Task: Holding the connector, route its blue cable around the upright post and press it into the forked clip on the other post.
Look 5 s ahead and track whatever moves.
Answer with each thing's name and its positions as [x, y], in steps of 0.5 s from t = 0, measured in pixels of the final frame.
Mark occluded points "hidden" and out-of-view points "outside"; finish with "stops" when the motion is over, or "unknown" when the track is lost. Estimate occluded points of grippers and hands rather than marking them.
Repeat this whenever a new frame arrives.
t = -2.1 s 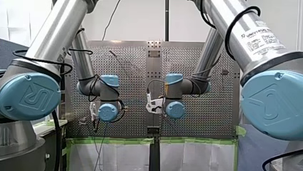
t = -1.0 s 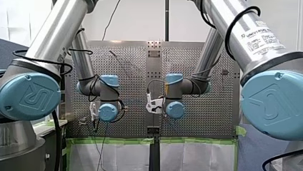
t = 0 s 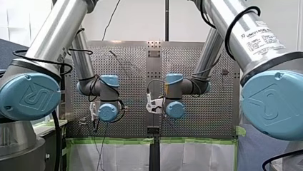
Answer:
thin blue cable with connector: [107, 124] [107, 124] [107, 124] [109, 123] [110, 121] [109, 115] [104, 105] [99, 95] [94, 84] [93, 79] [92, 79]
robot's left gripper: [119, 104] [119, 104] [119, 105] [122, 102] [125, 104] [122, 96] [116, 83] [107, 64] [103, 45] [103, 35] [101, 36]
robot's right gripper: [162, 101] [164, 105] [164, 106] [164, 106] [164, 106] [158, 87] [153, 65] [152, 63] [149, 55] [147, 46] [145, 45]

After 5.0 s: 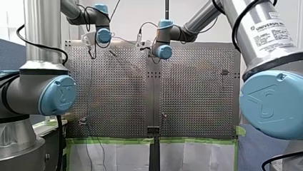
thin blue cable with connector: [92, 79] [90, 82] [90, 84] [90, 85] [91, 86] [92, 88] [94, 90] [95, 92] [97, 93] [100, 94] [104, 95]
robot's left gripper: [101, 36] [98, 46] [98, 50] [99, 53] [101, 58] [102, 62] [104, 64] [106, 69] stops
robot's right gripper: [145, 45] [144, 49] [143, 52] [145, 52] [146, 60] [146, 65] [145, 74] [144, 81] [145, 100] [145, 115] [150, 124]

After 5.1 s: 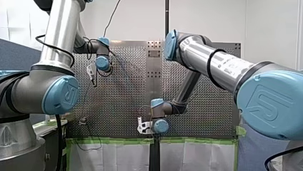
thin blue cable with connector: [104, 95] [108, 96] [111, 97] [113, 97] stops
robot's left gripper: [107, 69] [108, 69] [109, 69] [109, 69] [109, 69] [109, 69] [109, 69] [110, 69] [110, 69] [113, 70] [114, 69]
robot's right gripper: [151, 127] [159, 139] [166, 141] [171, 142] [172, 139] [172, 128] [174, 122] [178, 130] [179, 131] [179, 125] [179, 125]

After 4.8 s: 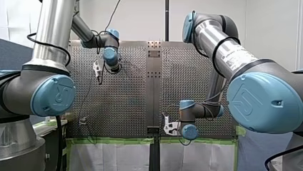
robot's left gripper: [115, 69] [111, 70] [106, 56] [103, 36] [107, 43] [108, 44] [107, 45] [102, 46] [107, 44] [114, 43] [125, 43]

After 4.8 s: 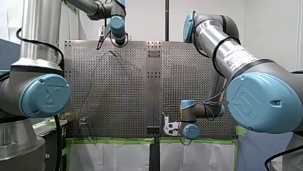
robot's left gripper: [121, 42] [127, 52] [122, 58] [121, 56] [122, 58] [121, 63] [121, 74] [121, 79] [122, 89] [126, 98] [129, 105]

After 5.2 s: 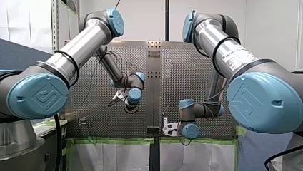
robot's left gripper: [132, 108] [139, 114] [145, 115] [149, 117] [154, 119] stops

